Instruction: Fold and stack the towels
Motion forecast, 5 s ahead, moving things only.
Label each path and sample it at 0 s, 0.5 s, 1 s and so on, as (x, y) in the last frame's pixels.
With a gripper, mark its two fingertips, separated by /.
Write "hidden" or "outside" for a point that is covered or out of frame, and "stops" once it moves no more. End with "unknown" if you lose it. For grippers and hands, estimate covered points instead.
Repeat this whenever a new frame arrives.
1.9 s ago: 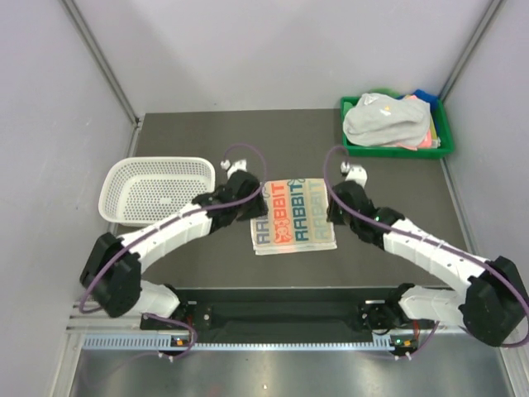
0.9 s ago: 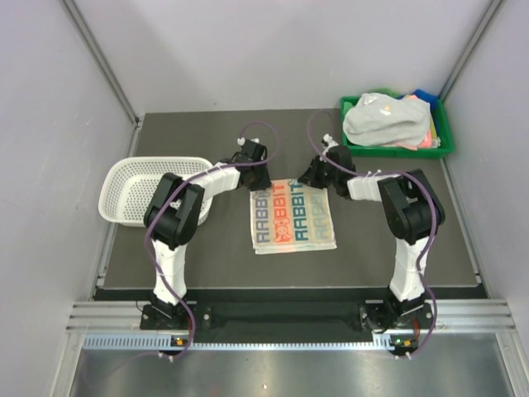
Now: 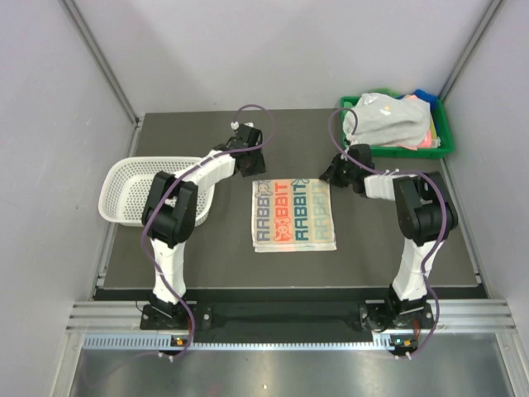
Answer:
cream towel with colorful RABBIT print: (293, 215) (293, 215) (293, 215) (293, 215) (293, 212) (293, 206) (294, 202) (294, 205) (294, 211) (294, 215) (294, 215)
robot's left gripper: (256, 173)/(264, 171) (250, 180)/(258, 179) (248, 184)/(257, 183) (250, 182)/(258, 181) (256, 178)/(258, 178) (259, 169)/(259, 169) (257, 168)/(257, 168) (261, 172)/(261, 172) (261, 188)/(261, 188) (255, 207)/(263, 206) (252, 203)/(262, 201)
robot's right gripper: (321, 178)/(322, 178) (326, 167)/(330, 168) (326, 179)/(334, 180) (322, 181)/(329, 181) (324, 177)/(324, 177) (326, 170)/(326, 170) (330, 168)/(330, 168) (333, 178)/(333, 178) (335, 189)/(336, 189) (325, 212)/(331, 213) (328, 212)/(337, 214)

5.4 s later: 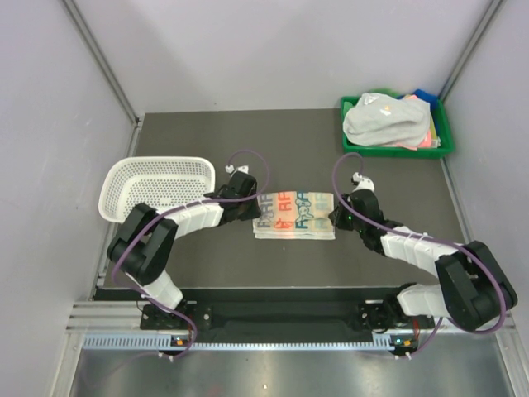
robot's left gripper: (257, 214)/(260, 214) (252, 218)/(256, 217) (251, 216)/(261, 214) (250, 220)/(260, 218) (250, 221)/(259, 219) (253, 222)/(260, 220) (257, 221)/(257, 221) (258, 216)/(258, 216) (256, 214)/(256, 214) (252, 224)/(252, 224) (250, 234)/(256, 233)
robot's right gripper: (330, 215)/(333, 216) (332, 221)/(339, 222) (327, 213)/(342, 215) (330, 220)/(338, 222) (331, 220)/(337, 221) (331, 220)/(336, 221) (332, 219)/(333, 219) (333, 215)/(334, 216) (332, 215)/(333, 215) (333, 225)/(334, 225) (331, 233)/(337, 234)

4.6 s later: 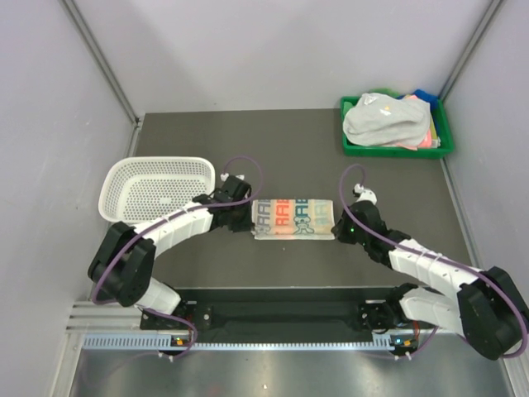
cream towel with colorful RABBIT print: (293, 219) (293, 220) (293, 220) (293, 220) (293, 220) (286, 212) (255, 194) (208, 185) (192, 182) (174, 188) (166, 190)
robot's left gripper: (253, 228)/(253, 228) (246, 234)/(257, 233) (240, 218)/(259, 214) (248, 225)/(266, 221) (259, 222)/(271, 218) (260, 215)/(260, 215) (231, 177)/(231, 177) (174, 173)/(174, 173) (164, 178)/(164, 178) (152, 184)/(152, 184) (134, 189)/(146, 187)
robot's right gripper: (334, 229)/(334, 229) (332, 232)/(341, 234) (325, 214)/(333, 215) (322, 223)/(328, 224) (322, 223)/(328, 223) (318, 220)/(333, 221) (317, 212)/(333, 212) (315, 215)/(331, 214) (314, 214)/(329, 214) (312, 214)/(327, 213) (310, 214)/(324, 213)

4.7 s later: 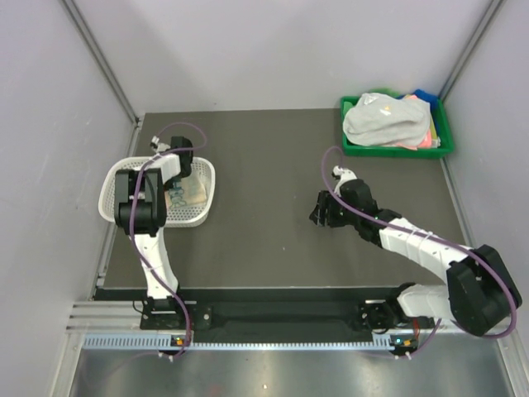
light grey towel: (386, 121) (386, 121) (386, 121) (386, 121) (386, 121) (385, 120) (384, 120) (382, 121) (355, 155) (322, 199) (310, 221)
robot's left gripper: (145, 193)/(145, 193) (132, 190)/(152, 186) (142, 188)/(162, 179) (202, 186)/(227, 181) (230, 197)/(255, 197) (230, 201)/(254, 200) (230, 200)/(254, 200) (231, 200)/(255, 200) (233, 200)/(257, 199) (230, 201)/(253, 197) (243, 212)/(264, 209)
robot's right gripper: (311, 216)/(325, 215) (308, 215)/(323, 214) (308, 207)/(323, 205) (329, 151)/(345, 154) (369, 118)/(385, 125) (385, 122)/(394, 128) (387, 116)/(391, 120) (392, 119)/(393, 119) (385, 116)/(385, 116) (300, 210)/(300, 210) (295, 262)/(311, 258)

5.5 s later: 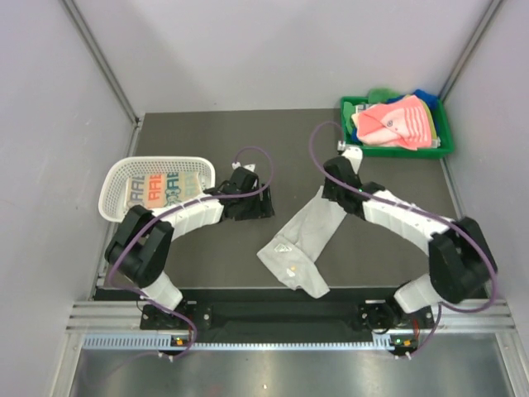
robot's left gripper: (254, 216)/(273, 214) (254, 216)/(274, 213) (254, 216)/(274, 213) (259, 219)/(279, 217) (271, 211)/(290, 210) (294, 190)/(312, 190) (316, 183)/(331, 185) (324, 183)/(338, 187) (330, 186)/(332, 186) (316, 186)/(316, 186) (253, 186)/(253, 186)
robot's right gripper: (329, 189)/(339, 190) (315, 186)/(322, 187) (318, 187)/(325, 187) (324, 187)/(325, 187) (328, 188)/(328, 188) (339, 214)/(339, 214) (346, 220)/(346, 220) (346, 217)/(346, 217) (348, 214)/(348, 214) (348, 213)/(348, 213) (325, 182)/(325, 182)

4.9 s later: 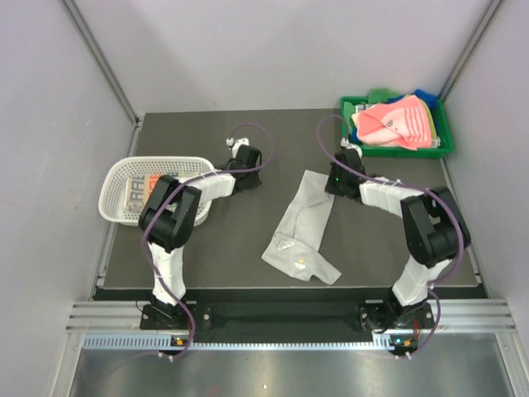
light grey towel: (303, 230) (303, 230) (297, 228) (293, 234) (293, 234) (293, 234) (293, 234) (294, 234) (293, 227) (289, 209) (289, 204)
robot's left gripper: (255, 183)/(255, 183) (269, 182)/(278, 181) (258, 183)/(270, 180) (253, 183)/(263, 178) (260, 184)/(264, 183) (263, 184)/(263, 184) (259, 189)/(269, 185) (266, 188)/(269, 186) (259, 190)/(259, 190) (254, 168)/(254, 168) (244, 175)/(244, 175)
robot's right gripper: (328, 188)/(328, 188) (326, 185)/(326, 185) (286, 182)/(286, 182) (280, 187)/(280, 187) (280, 187)/(280, 187) (282, 186)/(282, 186) (283, 186)/(283, 186) (284, 186)/(284, 186) (294, 180)/(294, 180) (322, 147)/(322, 147) (353, 163)/(353, 163)

